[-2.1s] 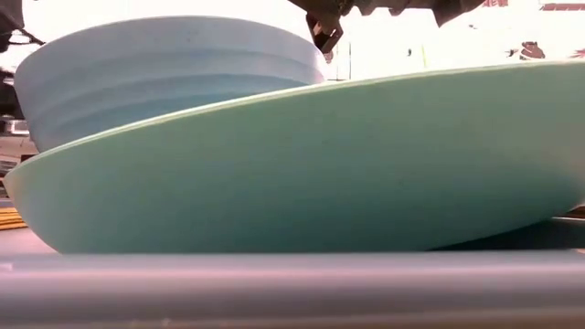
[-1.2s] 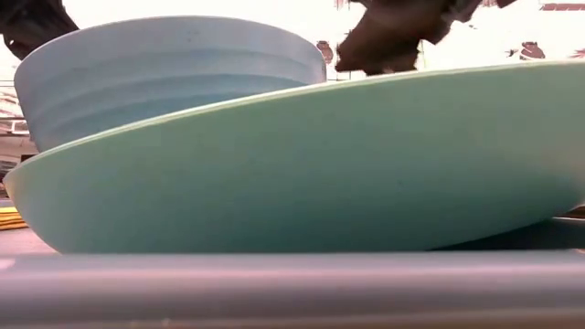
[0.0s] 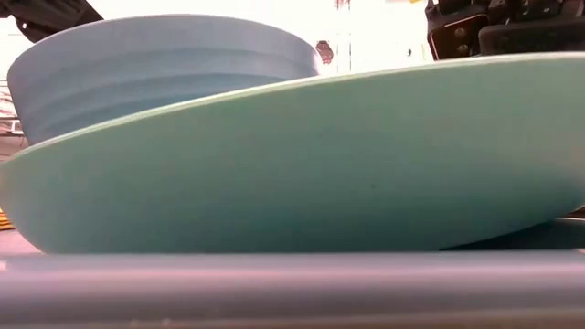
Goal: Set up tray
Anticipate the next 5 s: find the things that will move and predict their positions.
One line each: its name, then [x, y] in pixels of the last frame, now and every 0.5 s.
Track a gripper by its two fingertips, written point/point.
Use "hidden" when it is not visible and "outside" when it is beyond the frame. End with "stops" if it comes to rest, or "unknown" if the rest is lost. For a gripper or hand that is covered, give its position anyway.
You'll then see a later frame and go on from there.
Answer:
green plate: [295, 160] [265, 167] [224, 182] [192, 185] [155, 196] stops
blue ribbed bowl: [165, 96] [129, 96] [87, 99] [66, 101] [41, 111] [41, 111] [41, 111] [41, 111] [42, 111] [46, 111] [60, 120]
right gripper: [507, 137]/[494, 142] [489, 148]/[476, 154] [466, 166]/[455, 174] [435, 188]/[428, 192] [335, 177]/[342, 183] [297, 54]/[303, 60] [216, 0]/[212, 24] [169, 0]/[152, 35] [160, 97]/[133, 78] [117, 113]/[102, 85] [114, 105]/[106, 91]

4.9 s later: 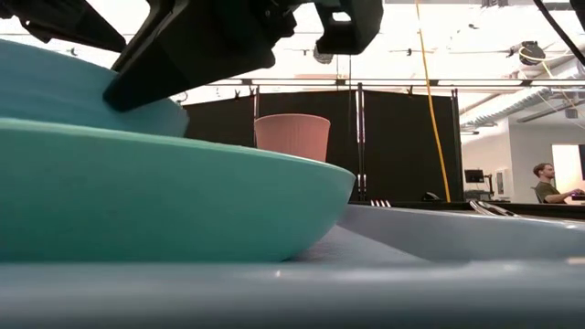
blue ribbed bowl: [57, 118] [73, 126] [94, 111] [113, 91] [113, 94] stops
right gripper: [111, 102]/[102, 89] [127, 116]/[119, 101] [161, 93]/[155, 78] [189, 61]/[181, 45] [189, 36]/[163, 30] outside outside [386, 125]/[391, 119] [396, 138]/[409, 173] [407, 172]/[428, 208] [409, 200]/[429, 216]

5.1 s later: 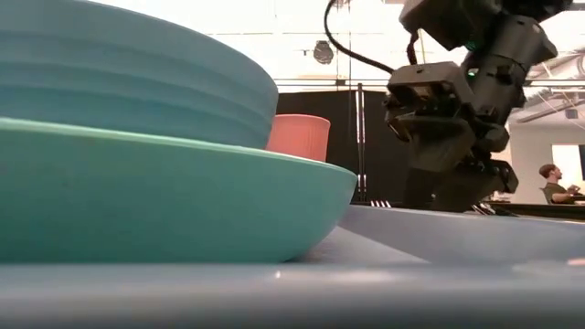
red-handled fork: [433, 218] [433, 218] [438, 218] [438, 219] [441, 208] [425, 142] [371, 63] [327, 1] hidden hidden hidden
left gripper: [126, 42]/[122, 51] [126, 42]/[122, 51] [126, 42]/[122, 51] [126, 42]/[122, 51] [126, 42]/[122, 51] [133, 39]/[129, 48] [168, 26]/[164, 33] [205, 12]/[202, 16] [235, 0]/[231, 3] outside outside
right gripper: [409, 206]/[430, 218] [409, 222]/[433, 223] [419, 225]/[433, 225] [427, 224]/[434, 224] [422, 206]/[430, 207] [393, 144]/[400, 148] outside outside outside outside outside

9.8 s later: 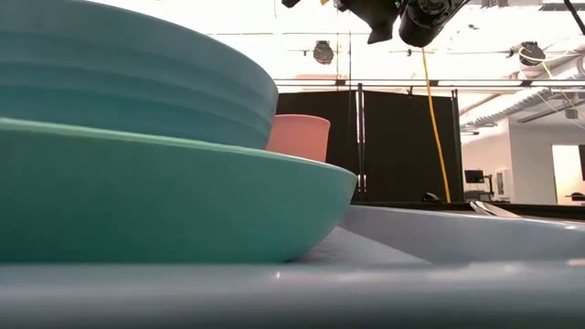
red-handled fork: hidden hidden hidden hidden [133, 9] [145, 12] [159, 17] [162, 19] [158, 19] stops
right gripper: outside outside outside [242, 2]/[238, 20] [212, 7]/[211, 25] [189, 9]/[192, 25] [168, 10]/[176, 23] [158, 9]/[167, 19] [157, 5]/[162, 12] [156, 2]/[159, 7] [157, 2]/[160, 7]

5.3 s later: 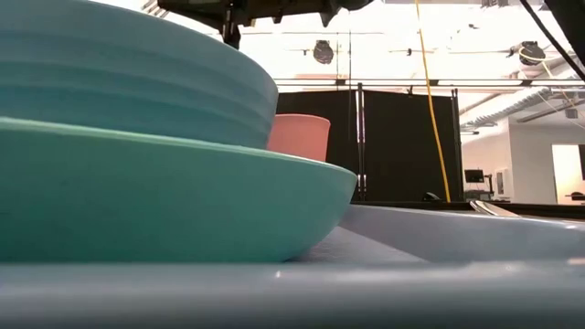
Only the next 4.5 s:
right gripper: [157, 2]/[160, 6] [157, 2]/[160, 6] [135, 10]/[139, 14] [97, 16]/[102, 21] [75, 40]/[80, 45] [68, 58]/[72, 62] [75, 95]/[80, 99] [82, 119]/[88, 122] stops

